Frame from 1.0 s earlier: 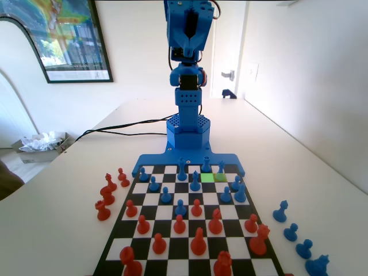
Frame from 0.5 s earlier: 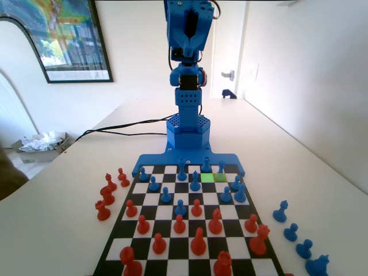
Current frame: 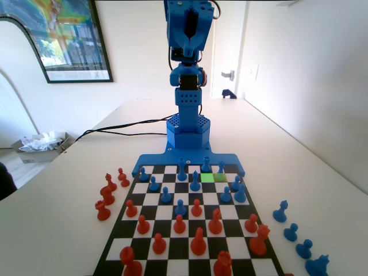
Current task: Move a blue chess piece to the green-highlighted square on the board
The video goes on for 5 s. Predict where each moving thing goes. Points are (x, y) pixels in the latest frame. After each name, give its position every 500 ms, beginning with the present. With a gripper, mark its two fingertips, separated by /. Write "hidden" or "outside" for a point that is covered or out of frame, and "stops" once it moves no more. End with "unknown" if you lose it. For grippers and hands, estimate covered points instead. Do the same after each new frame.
gripper: (195, 72)/(195, 72) (195, 72)/(195, 72) (196, 72)/(196, 72) (209, 59)/(209, 59) (234, 92)/(234, 92) (238, 125)/(238, 125) (232, 142)/(231, 143) (225, 156)/(224, 159) (224, 164)/(222, 167) (223, 170)/(221, 174) (223, 172)/(221, 177)

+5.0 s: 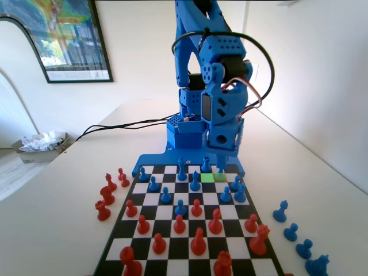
blue chess piece: (221, 171) (220, 171) (219, 170) (217, 169) (212, 170) (207, 171) stops
gripper: (223, 172)/(221, 177) (222, 175)/(221, 178) (222, 174)/(222, 176) (216, 173)/(215, 174) (211, 174)/(210, 175) (211, 178)/(209, 183) (215, 175)/(212, 181) (230, 156)/(230, 156) (222, 101)/(222, 101) (201, 73)/(201, 73) (200, 89)/(200, 89)

